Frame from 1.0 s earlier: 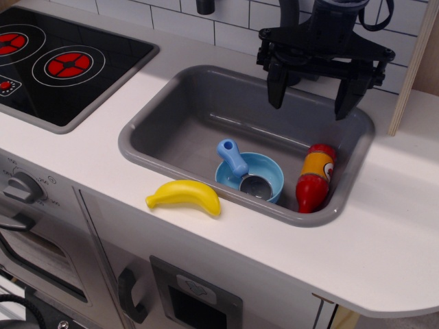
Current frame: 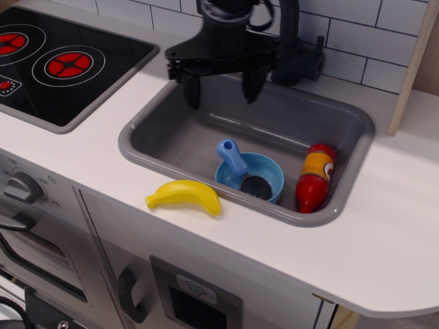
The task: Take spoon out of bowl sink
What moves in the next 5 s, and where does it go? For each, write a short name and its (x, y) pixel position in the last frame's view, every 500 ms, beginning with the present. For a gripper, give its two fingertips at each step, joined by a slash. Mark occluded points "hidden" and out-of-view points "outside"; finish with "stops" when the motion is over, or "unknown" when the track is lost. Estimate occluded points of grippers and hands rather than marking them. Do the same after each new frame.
grey spoon with blue handle: (244, 171) (244, 171) (243, 172) (247, 173) (252, 157) (246, 116) (226, 98) (232, 116) (230, 132) (206, 155) (202, 158)
light blue bowl: (250, 180) (250, 180) (250, 180) (254, 181) (258, 182) stops
black robot gripper: (193, 108)/(250, 101) (199, 140)/(249, 128) (203, 162)/(243, 149) (211, 164)/(240, 154) (218, 148)/(242, 139) (210, 108)/(233, 98) (193, 92)/(213, 81) (199, 110)/(219, 98) (197, 125)/(222, 112) (186, 129)/(225, 114) (190, 100)/(233, 83)

